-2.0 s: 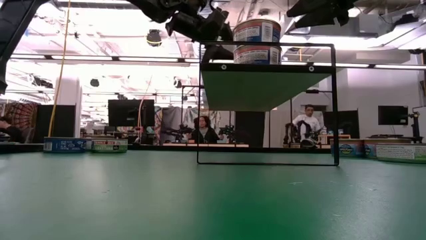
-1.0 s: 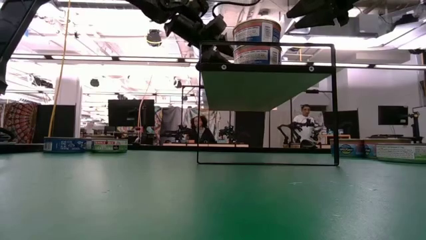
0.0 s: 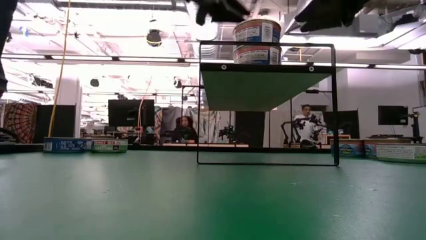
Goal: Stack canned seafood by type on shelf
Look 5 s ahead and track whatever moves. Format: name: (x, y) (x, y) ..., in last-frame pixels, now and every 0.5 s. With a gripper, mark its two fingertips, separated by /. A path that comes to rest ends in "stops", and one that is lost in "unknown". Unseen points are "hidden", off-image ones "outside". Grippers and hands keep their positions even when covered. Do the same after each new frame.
green and white tuna can: (404, 153) (404, 153) (404, 153) (404, 153) (404, 153) (405, 153) (411, 153) (416, 154) (422, 154) hidden hidden
pink and blue salmon can: (257, 33) (257, 33) (257, 33) (257, 33) (257, 33) (257, 31) (260, 23) stops
pink and blue salmon can: (257, 56) (257, 56) (257, 56) (257, 56) (257, 56) (257, 54) (260, 48) stops
robot's left gripper: (247, 13)/(244, 20) outside outside outside outside outside outside outside outside outside outside
robot's right gripper: (296, 22)/(301, 31) outside (353, 7)/(349, 27) (408, 76)/(405, 79) (394, 124)/(404, 114) (395, 141)/(397, 125) (415, 144)/(413, 131) (425, 141)/(421, 129) outside outside outside

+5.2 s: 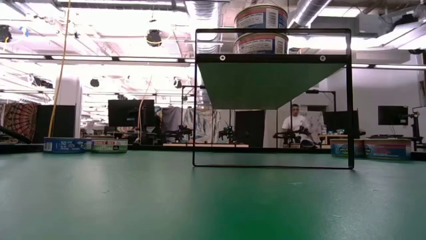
green and white tuna can: hidden hidden (424, 156) (403, 159) (410, 159) stops
robot's right gripper: outside outside outside outside outside outside outside outside/(422, 124) (422, 101)/(417, 100) (421, 120)/(414, 125) (413, 140)/(405, 146)

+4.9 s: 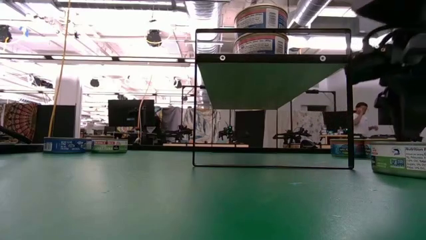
green and white tuna can: (409, 159) (409, 159) (398, 137) (390, 137) (387, 137) (389, 137) (391, 137) (396, 128) (380, 85) (317, 49) hidden
robot's left gripper: outside outside outside outside (160, 2)/outside (170, 13)/(169, 6) (170, 13)/(169, 5) (169, 14)/(168, 6) (168, 11)/(165, 3) (182, 20)/(181, 16) (196, 37)/(194, 33)
robot's right gripper: (414, 137)/(406, 143) (413, 157)/(410, 158) (408, 152)/(408, 152) (389, 80)/(388, 82) (410, 73)/(399, 90) (389, 102)/(381, 105) (393, 123)/(385, 122) (404, 128)/(397, 127) (388, 75)/(386, 73) (324, 42)/(325, 37) (265, 39)/(265, 31)

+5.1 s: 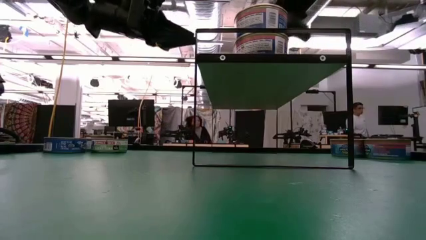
robot's left gripper: (196, 40)/(193, 35) (193, 48)/(193, 45) (194, 43)/(193, 40) (194, 42)/(192, 39) (194, 40)/(191, 35) (194, 39)/(191, 34) (195, 37)/(192, 32) (195, 36)/(193, 29) (182, 6)/outside stops
robot's right gripper: (262, 47)/(261, 39) (252, 69)/(249, 60) (258, 75)/(253, 62) (258, 67)/(253, 52) (259, 65)/(252, 49) (262, 59)/(255, 43) (309, 68)/(307, 60) (341, 119)/(341, 109) (350, 130)/(350, 120) (349, 141)/(344, 133) (340, 135)/(337, 128)

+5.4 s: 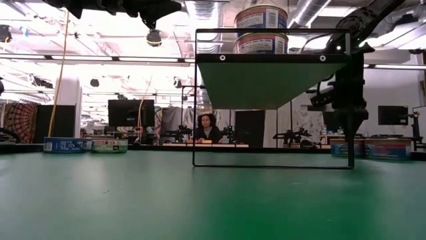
black wire-frame shelf: (272, 97) (272, 97) (272, 97) (270, 97) (263, 97) (256, 97) (253, 97) (253, 97) (253, 97) (253, 97) (262, 97)
pink and blue salmon can: (348, 148) (346, 148) (326, 142) (303, 139) (274, 139) (245, 139) (229, 139) (224, 139) (222, 139) (222, 139) (228, 138)
pink and blue salmon can: (261, 20) (261, 20) (261, 20) (259, 20) (255, 20) (250, 20) (248, 20) (248, 20) (248, 20) (248, 20) (256, 19)
pink and blue salmon can: (261, 46) (261, 46) (261, 46) (259, 46) (255, 46) (251, 45) (249, 45) (249, 45) (249, 45) (249, 45) (256, 45)
robot's left gripper: (180, 6)/outside (180, 7)/outside (180, 7)/outside (180, 10)/(175, 1) (174, 48)/(172, 43) (159, 66)/(157, 61) (157, 106)/(157, 105) (180, 134)/(186, 132) (203, 144)/(215, 146) (211, 134)/(224, 136) (221, 134)/(225, 136)
robot's right gripper: (347, 140)/(346, 136) (352, 147)/(352, 147) (360, 128)/(360, 128) (322, 107)/(321, 108) (319, 134)/(323, 132) (299, 132)/(299, 133) (317, 138)/(318, 139) (309, 99)/(312, 101) (309, 78)/(312, 82) (303, 73)/(305, 78) (299, 69)/(301, 75)

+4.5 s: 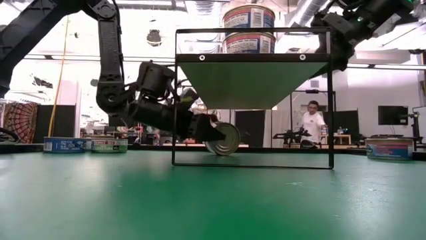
black wire-frame shelf: (253, 97) (262, 97) stops
pink and blue salmon can: (222, 139) (228, 138) (198, 120) (175, 80) (181, 25) (216, 1) (247, 1) (253, 1) (261, 1) stops
pink and blue salmon can: (248, 20) (256, 19) (256, 19) (256, 19) (256, 19) (256, 19) (256, 19) (257, 19) stops
pink and blue salmon can: (249, 45) (256, 45) (256, 45) (256, 45) (256, 45) (256, 45) (256, 45) (257, 45) (259, 45) stops
robot's left gripper: (211, 134)/(224, 136) (221, 134)/(225, 136) (187, 129)/(188, 132) (169, 79)/(166, 83) (173, 14)/(170, 19) outside outside outside outside outside/(249, 10) outside/(246, 11)
robot's right gripper: (303, 73)/(305, 78) (299, 69)/(301, 75) (299, 69)/(301, 75) (299, 71)/(302, 75) (286, 29)/(288, 38) outside outside/(298, 7) outside/(303, 9) outside/(303, 9) (300, 7)/(299, 16) (300, 7)/(299, 16)

